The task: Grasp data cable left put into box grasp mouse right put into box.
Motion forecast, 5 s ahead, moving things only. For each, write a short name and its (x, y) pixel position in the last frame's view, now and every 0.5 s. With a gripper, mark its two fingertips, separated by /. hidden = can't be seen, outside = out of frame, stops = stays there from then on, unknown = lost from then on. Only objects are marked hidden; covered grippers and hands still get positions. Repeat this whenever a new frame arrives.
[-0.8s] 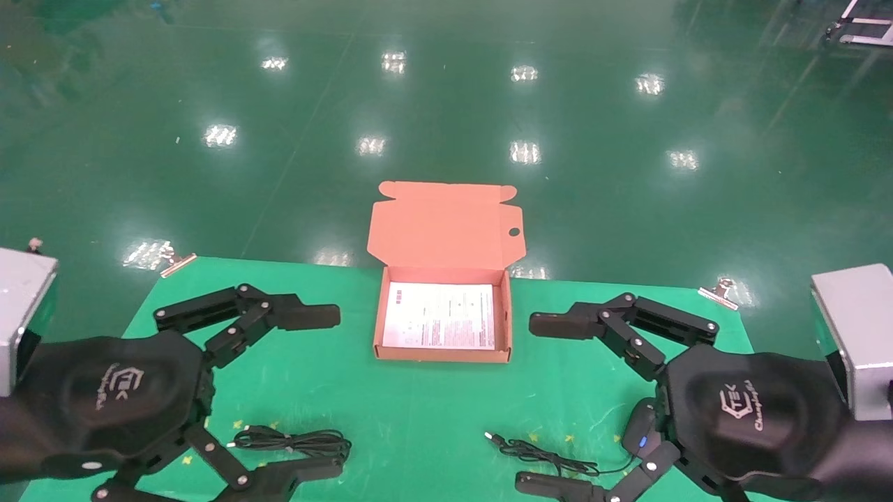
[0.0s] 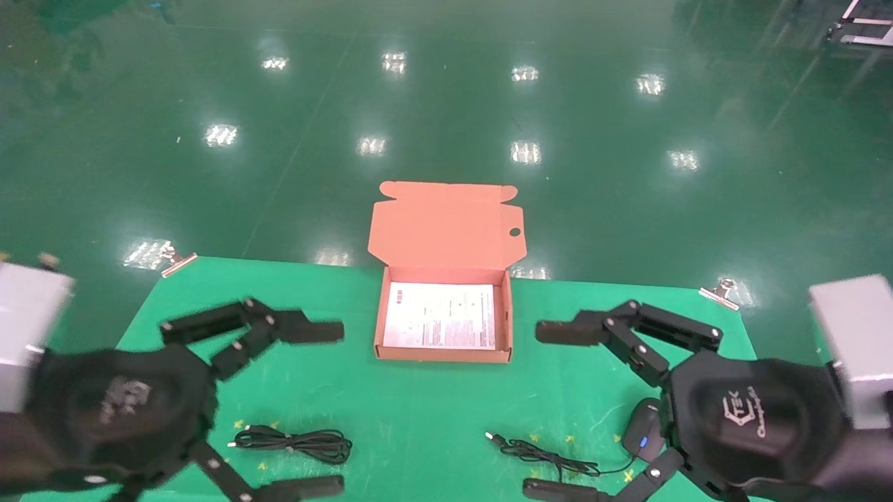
black coiled data cable: (292, 443) (292, 443) (292, 443) (292, 443) (292, 443) (292, 443) (292, 443) (292, 443) (292, 443) (294, 438) (300, 360)
black wired mouse: (643, 428) (643, 428) (643, 428) (643, 428) (643, 428) (643, 428) hidden hidden hidden hidden (599, 321)
robot's left gripper: (332, 472)/(334, 353) outside/(347, 430) outside/(322, 453) outside/(302, 445) (297, 501)/(299, 442) (287, 484)/(288, 429) (279, 475)/(282, 421) (280, 472)/(283, 423) (283, 464)/(286, 433) (285, 453)/(286, 443) (285, 389)/(285, 382)
robot's right gripper: (548, 469)/(551, 353) outside/(563, 439) outside/(616, 478) outside/(617, 461) outside/(592, 451) (593, 500)/(574, 441) (586, 497)/(568, 440) (585, 495)/(568, 442) (580, 487)/(569, 450) (575, 475)/(571, 463) (585, 368)/(585, 365)

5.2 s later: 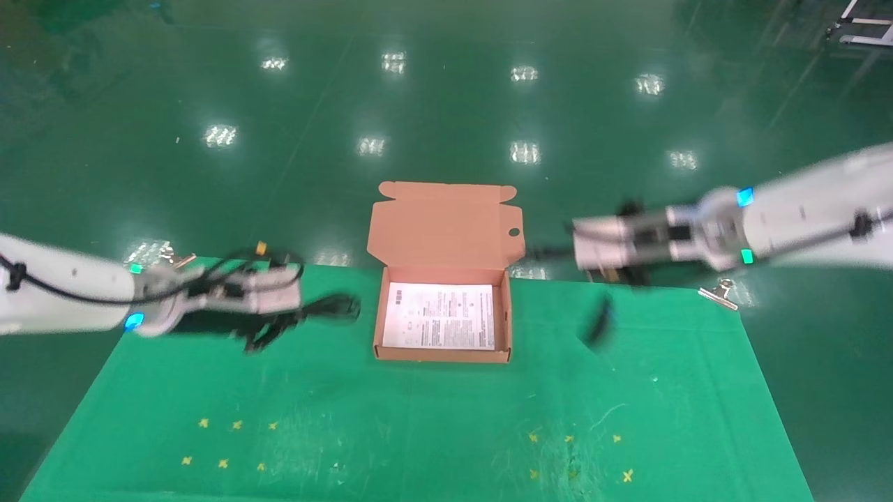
black coiled data cable: (304, 310) (357, 181) (347, 155) (285, 194) (276, 197) (276, 197) (276, 197) (287, 201) (381, 266) (446, 297) (457, 305)
black wired mouse: (599, 321) (495, 162) (465, 142) (470, 238) (463, 276) (414, 305) (418, 320) (426, 332) stops
robot's left gripper: (297, 333)/(297, 327) (337, 212)/(336, 204) (329, 170)/(327, 162) (276, 204)/(275, 197) (260, 212)/(259, 204) (260, 212)/(258, 205) (260, 212)/(258, 205) (282, 223)/(281, 216) (369, 267)/(369, 261) (426, 296)/(427, 290) (438, 308)/(439, 302)
robot's right gripper: (576, 281)/(575, 278) (484, 111)/(483, 108) (449, 80)/(449, 75) (446, 159)/(446, 156) (434, 213)/(434, 210) (411, 253)/(411, 249) (439, 288)/(440, 285) (460, 306)/(461, 302) (510, 282)/(515, 265) (554, 282)/(568, 243) (572, 285)/(589, 233)

